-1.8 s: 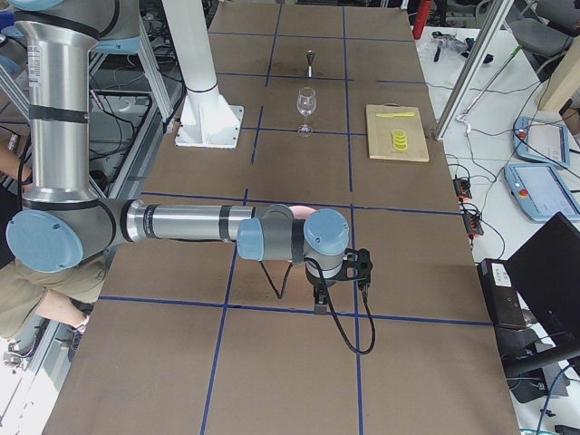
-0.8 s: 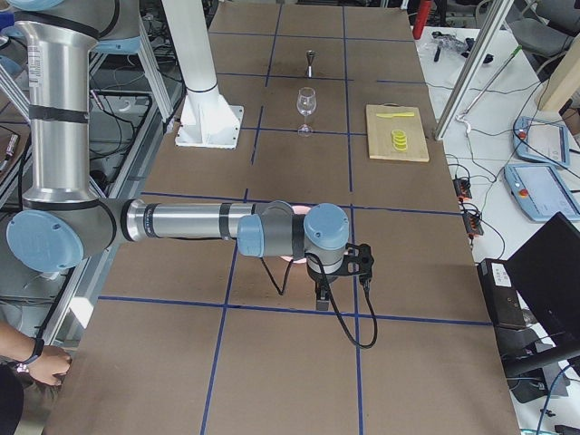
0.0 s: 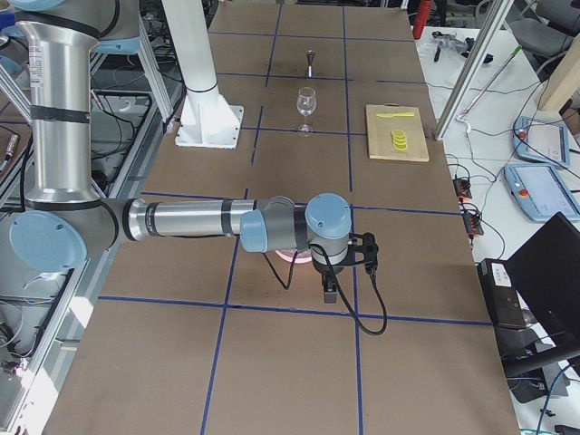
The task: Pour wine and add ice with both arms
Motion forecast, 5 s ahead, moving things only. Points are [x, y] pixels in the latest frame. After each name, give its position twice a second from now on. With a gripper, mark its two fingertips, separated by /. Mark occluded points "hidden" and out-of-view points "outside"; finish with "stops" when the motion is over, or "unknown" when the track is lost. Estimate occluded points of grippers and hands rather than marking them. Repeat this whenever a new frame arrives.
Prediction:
robot's left gripper: outside/[326, 4] [312, 20]/[310, 26] [301, 32]/[299, 39] [297, 39]/[297, 47] [299, 40]/[299, 49] [300, 46]/[301, 56] [303, 55]/[303, 65] [304, 61]/[305, 71] [306, 62]/[306, 71] [307, 61]/[308, 70] [310, 61]/[311, 68]

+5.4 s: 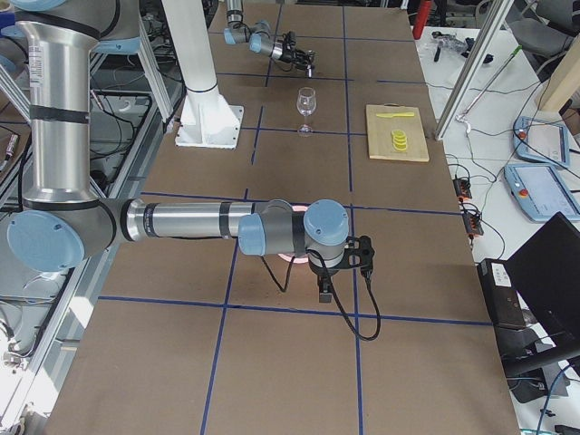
steel jigger: [310, 63] [312, 60] [314, 56] [316, 53] [322, 45] [328, 38] [326, 44] [323, 49] [321, 55] [316, 60] [312, 65]
robot's left gripper: [311, 61]/[312, 68] [312, 64]/[312, 69] [313, 64]/[314, 66] [319, 55]/[319, 57] [327, 41]/[327, 43] [332, 41]/[332, 43] [335, 47]/[334, 49] [332, 50]/[330, 52] [324, 60]/[323, 63] [319, 67]/[318, 71] [316, 70]/[314, 75]
robot's right gripper: [324, 262]/[325, 294] [324, 262]/[324, 294] [324, 262]/[324, 294] [323, 261]/[324, 293] [323, 259]/[324, 291] [322, 258]/[323, 290] [321, 237]/[321, 267] [319, 211]/[317, 237] [318, 202]/[315, 226] stops

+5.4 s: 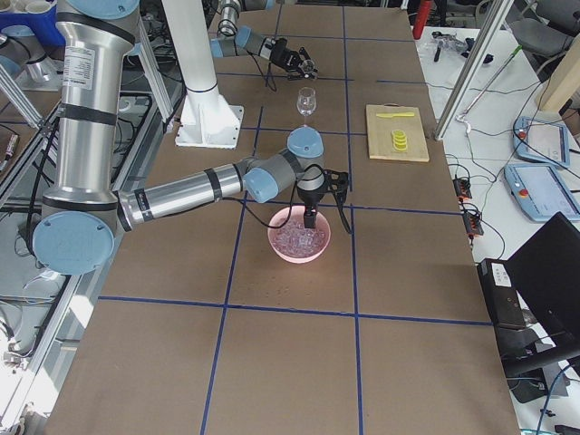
steel jigger: [308, 69] [309, 69] [310, 68] [311, 67] [312, 67] [313, 67] [314, 63] [316, 59] [318, 54] [320, 49] [322, 47]
robot's left gripper: [316, 73]/[313, 78] [316, 72]/[314, 77] [317, 70]/[315, 75] [318, 68]/[316, 73] [319, 68]/[317, 72] [319, 70]/[318, 74] [321, 66]/[320, 70] [323, 60]/[321, 64] [325, 54]/[324, 59] [327, 49]/[326, 54] [328, 47]/[326, 52]
robot's right gripper: [316, 203]/[312, 227] [316, 203]/[312, 227] [316, 204]/[312, 228] [316, 204]/[312, 228] [316, 204]/[312, 228] [316, 205]/[312, 229] [315, 208]/[311, 231] [312, 213]/[309, 236] [309, 219]/[306, 242] [306, 224]/[303, 245] [306, 229]/[303, 247]

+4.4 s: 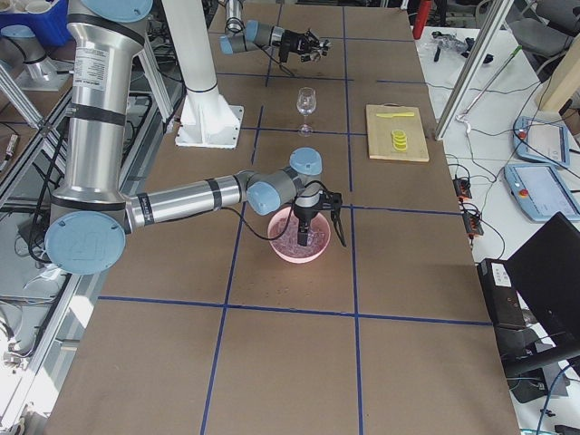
steel jigger: [320, 50] [321, 48] [323, 45] [324, 44] [324, 43] [324, 42] [323, 38] [322, 34] [321, 35] [321, 38] [320, 43]
clear ice cube: [303, 245] [303, 245] [303, 245] [303, 244] [303, 243] [303, 236] [304, 221] [308, 213] [310, 207] [311, 201] [311, 199]
robot's left gripper: [327, 50]/[325, 54] [327, 48]/[326, 52] [328, 45]/[327, 49] [329, 43]/[328, 48] [329, 42]/[328, 47] [330, 42]/[329, 46] [328, 38]/[327, 42] [326, 33]/[325, 37] [326, 30]/[325, 35] [324, 37]/[323, 42] [323, 46]/[322, 50]
robot's right gripper: [307, 223]/[303, 244] [306, 228]/[303, 246] [305, 232]/[303, 247] [304, 233]/[302, 246] [303, 236]/[302, 243] [303, 233]/[303, 238] [306, 215]/[306, 221] [311, 206]/[310, 212] [313, 199]/[312, 205] [313, 194]/[313, 201] [313, 191]/[313, 198]

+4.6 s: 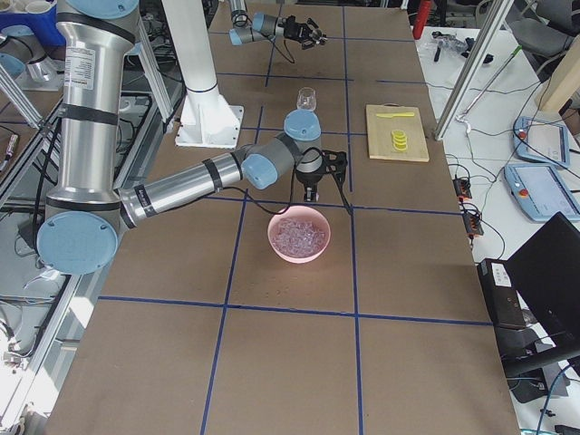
steel jigger: [321, 38] [320, 43] [319, 48] [318, 52] [318, 55] [318, 57] hidden hidden hidden hidden hidden
clear ice cube: [311, 200] [311, 199] [311, 198] [313, 190] [317, 175] [321, 160] [321, 148] [322, 136] [323, 123] [321, 116] [319, 109]
robot's left gripper: [324, 38]/[323, 43] [323, 47]/[321, 51] [322, 52]/[321, 55] [321, 55]/[321, 58] [321, 57]/[320, 60] [321, 59]/[320, 61] [319, 62]/[319, 64] [318, 64]/[317, 66] [317, 64]/[317, 67] [317, 63]/[316, 69] [315, 63]/[311, 72]
robot's right gripper: [313, 194]/[313, 200] [313, 191]/[312, 198] [313, 191]/[313, 197] [313, 190]/[313, 197] [315, 180]/[314, 187] [324, 153]/[324, 160] [327, 140]/[327, 146] [326, 128]/[326, 135] [325, 114]/[325, 121] [323, 105]/[323, 112] [320, 99]/[320, 105]

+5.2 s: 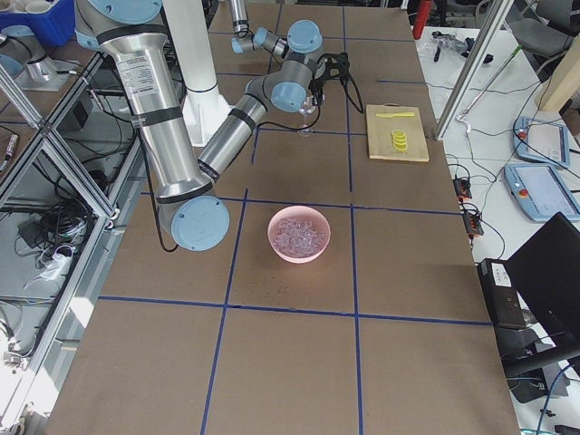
clear ice cube: [318, 105] [319, 99] [319, 92] [318, 84] [317, 79] [313, 83] [308, 88] [307, 93] [307, 99] [307, 104] [307, 107]
robot's left gripper: [314, 64]/[310, 74] [310, 60]/[305, 69] [303, 57]/[297, 65] [293, 53]/[287, 60] [291, 44]/[286, 52] [297, 35]/[292, 41] [302, 25]/[298, 31] [306, 20]/[301, 26] [315, 9]/[310, 17] outside/[331, 1] outside
robot's right gripper: [319, 95]/[320, 101] [319, 90]/[319, 96] [321, 82]/[321, 89] [321, 74]/[321, 80] [317, 70]/[318, 76] [311, 77]/[312, 82] [306, 83]/[307, 88] [304, 85]/[304, 90] [303, 77]/[304, 94] [310, 80]/[311, 99] [328, 109]/[330, 128]

